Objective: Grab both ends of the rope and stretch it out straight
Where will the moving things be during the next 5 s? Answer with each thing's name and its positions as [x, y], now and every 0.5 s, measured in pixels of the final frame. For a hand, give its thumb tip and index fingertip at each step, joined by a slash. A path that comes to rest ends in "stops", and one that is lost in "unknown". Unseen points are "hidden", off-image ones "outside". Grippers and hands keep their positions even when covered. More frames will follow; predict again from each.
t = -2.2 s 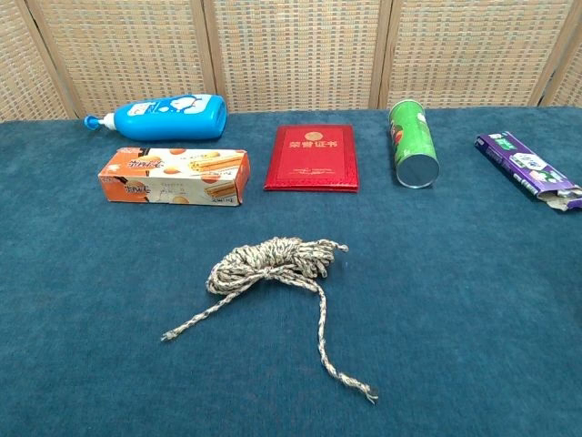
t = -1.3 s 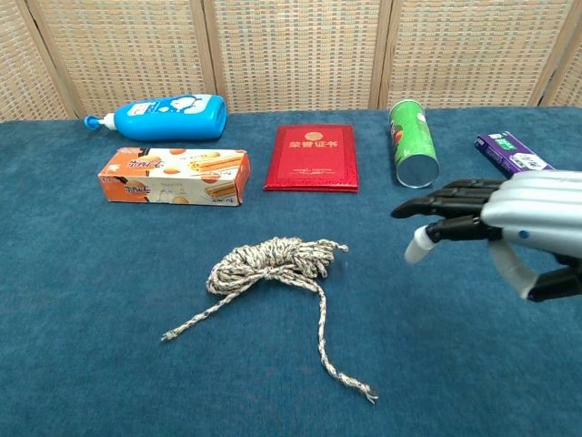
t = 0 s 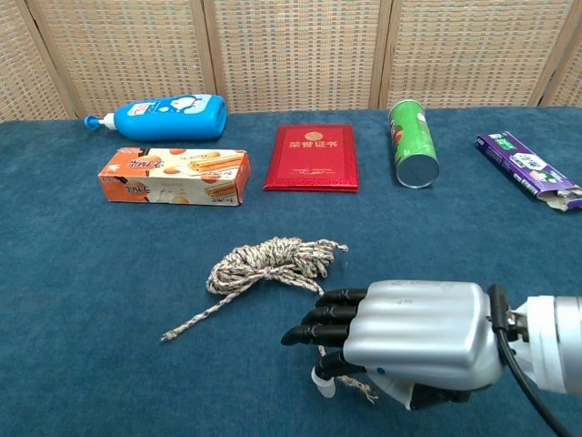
left robot hand: outside outside outside outside outside outside outside outside outside [0, 259]/[33, 171] [46, 292]/[78, 221]
right robot hand: [369, 373]/[328, 394] [404, 344]/[371, 365] [423, 301]/[386, 299] [410, 296]/[376, 284] [392, 313]/[366, 301] [392, 322]/[370, 312] [390, 324]/[375, 318] [387, 327]/[379, 323] stops

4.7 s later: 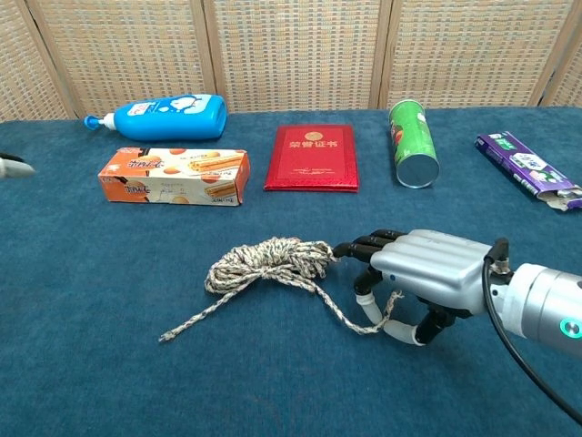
left robot hand: [0, 259]/[33, 171] [77, 313]/[108, 255] [129, 325]/[145, 280] [162, 335]/[173, 294] [177, 338]/[186, 302] [184, 339]/[194, 305] [180, 325]/[187, 296] [181, 318]/[188, 295] [183, 310]/[188, 299] stops
right robot hand: [385, 325]/[378, 321] [387, 330]/[380, 327] [388, 333]/[382, 330] [389, 335]/[383, 331] stops

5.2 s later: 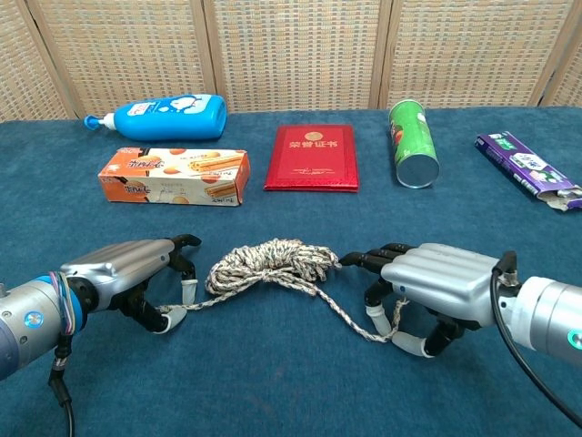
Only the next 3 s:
bundled speckled rope: [276, 270] [275, 271] [268, 271] [260, 270] [263, 265] [263, 245] [269, 276]
left robot hand: [185, 310]/[188, 303] [180, 302]/[184, 296] [146, 271]/[150, 265] [79, 229]/[83, 223] [34, 219]/[39, 213] [10, 219]/[19, 201] [7, 243]/[34, 147]
right robot hand: [393, 336]/[387, 332] [393, 335]/[387, 331] [407, 317]/[401, 313] [459, 272]/[453, 267] [533, 235]/[527, 230] [565, 237]/[551, 220] [570, 253]/[510, 155]

